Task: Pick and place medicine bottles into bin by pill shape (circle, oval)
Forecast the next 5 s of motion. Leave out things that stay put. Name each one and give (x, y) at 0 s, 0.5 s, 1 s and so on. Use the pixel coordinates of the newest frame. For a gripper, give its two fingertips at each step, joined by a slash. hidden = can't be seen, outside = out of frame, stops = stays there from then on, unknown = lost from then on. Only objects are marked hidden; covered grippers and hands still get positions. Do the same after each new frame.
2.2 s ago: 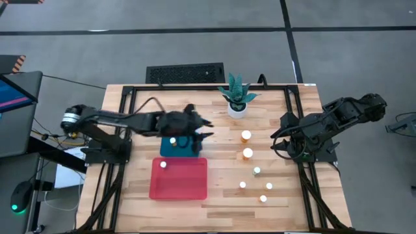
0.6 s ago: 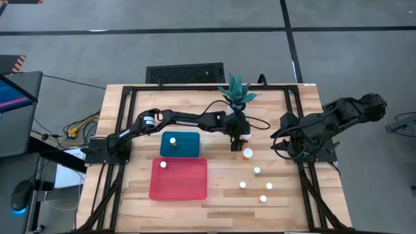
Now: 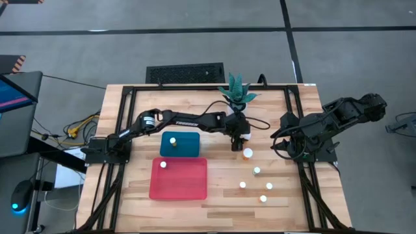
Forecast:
large orange pill bottle: (246, 137) (242, 137) (206, 151) (175, 170) (164, 177) (163, 175) (163, 176) (165, 180) stops
robot's left gripper: (247, 132)/(247, 140) (244, 131)/(244, 141) (206, 141)/(206, 152) (172, 169)/(175, 179) (164, 173)/(168, 182) (161, 169)/(165, 177) (162, 171)/(167, 179) (160, 177)/(165, 188) (166, 173)/(170, 186) (216, 137)/(219, 151) (247, 137)/(247, 151)

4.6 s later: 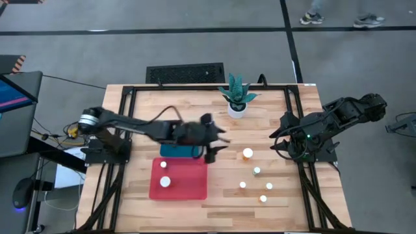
large orange pill bottle: (247, 154) (247, 154) (247, 154) (247, 154) (248, 153) (251, 153) (244, 150) (226, 147) (197, 149) (185, 158) (184, 169)
robot's left gripper: (226, 133)/(227, 147) (250, 139)/(249, 153) (252, 145)/(250, 158) (249, 147)/(247, 158) (249, 148)/(248, 157) (254, 146)/(253, 155) (250, 148)/(249, 157) (228, 138)/(227, 149) (197, 140)/(198, 153) (183, 151)/(187, 162) (181, 164)/(186, 173)

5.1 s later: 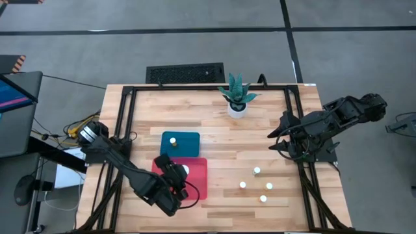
robot's left gripper: (182, 165)/(187, 174) (179, 164)/(185, 172) (177, 163)/(183, 170) (180, 164)/(186, 171) (184, 166)/(191, 176) (181, 163)/(188, 174) (186, 155)/(192, 167) (220, 164)/(223, 179) (258, 181)/(260, 197) (268, 186)/(269, 201) (267, 188)/(267, 203)

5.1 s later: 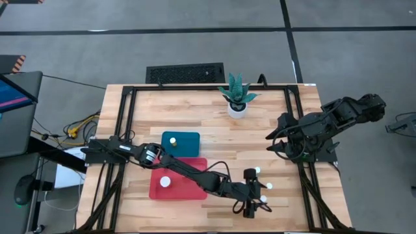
small orange pill bottle: (263, 199) (263, 199) (263, 199) (263, 199) (263, 199) (263, 199) (263, 199) (263, 199) (262, 195) (261, 189) (259, 182)
robot's left gripper: (267, 188)/(267, 203) (267, 190)/(268, 205) (267, 193)/(267, 207) (266, 191)/(265, 205) (265, 191)/(264, 204) (265, 192)/(264, 204) (265, 195)/(264, 204) (264, 196)/(263, 202) (265, 195)/(266, 200) (267, 189)/(268, 195) (260, 179)/(261, 185)

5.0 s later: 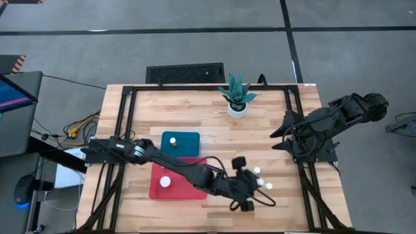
small orange pill bottle: (259, 182) (228, 167) (188, 189) (183, 183) (188, 185) (189, 184) (188, 185) (189, 188) hidden hidden hidden
robot's left gripper: (260, 179)/(261, 185) (228, 162)/(231, 168) (188, 184)/(192, 190) (180, 178)/(184, 181) (188, 182)/(192, 186) (188, 180)/(192, 184) (187, 181)/(191, 186) (188, 183)/(194, 191) (187, 181)/(194, 190) (197, 177)/(204, 188) (245, 171)/(248, 184)

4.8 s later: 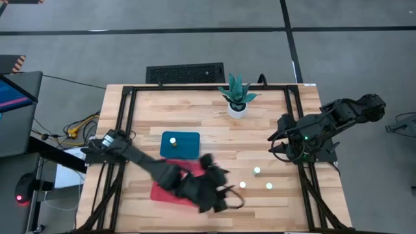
robot's left gripper: (228, 171)/(233, 183) (250, 177)/(251, 189) (245, 178)/(247, 189) (244, 178)/(245, 189) (244, 182)/(245, 187) (246, 172)/(248, 177) (195, 131)/(200, 135) (187, 137)/(190, 140) (190, 134)/(193, 138) (193, 137)/(196, 141) (193, 137)/(196, 141)

